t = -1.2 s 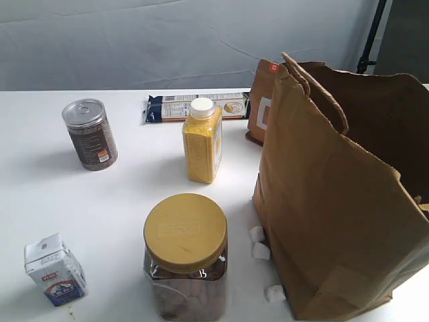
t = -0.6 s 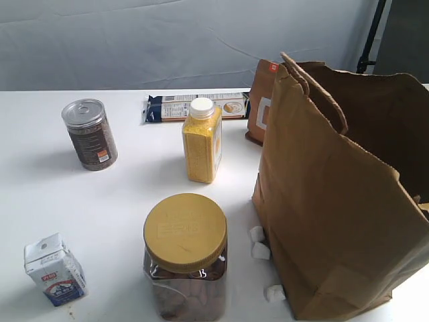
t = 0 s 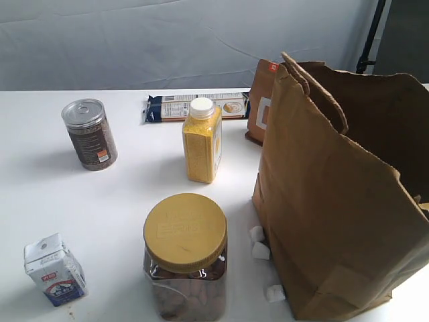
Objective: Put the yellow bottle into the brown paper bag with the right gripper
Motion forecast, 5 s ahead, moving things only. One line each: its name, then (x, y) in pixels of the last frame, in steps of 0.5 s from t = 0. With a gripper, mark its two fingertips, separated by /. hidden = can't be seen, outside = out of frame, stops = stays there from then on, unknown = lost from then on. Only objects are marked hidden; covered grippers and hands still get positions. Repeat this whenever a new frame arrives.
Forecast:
yellow bottle with white cap: (202, 140) (202, 140) (202, 140) hidden (202, 140) (202, 140) (203, 140) (204, 140) (194, 141) (169, 98) (269, 68)
robot's right gripper: outside outside (240, 231)/(240, 231) (110, 149)/(110, 149) (182, 104)/(182, 104) (199, 108)/(200, 108) (178, 108)/(228, 127) (186, 119)/(230, 136) (188, 132)/(217, 142) (124, 79)/(168, 83) (210, 16)/(269, 15)

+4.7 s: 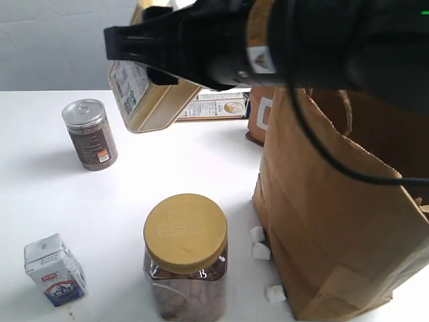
yellow bottle with white cap: (160, 70) (342, 67) (393, 89) (418, 99) (409, 95) hidden hidden hidden hidden hidden hidden
brown paper bag: (343, 188) (343, 188) (343, 188) (343, 188) (343, 188) (342, 185) (337, 169) stops
robot's right gripper: (133, 45)/(186, 46) outside outside outside (389, 67)/outside (405, 59)/outside outside outside outside outside outside

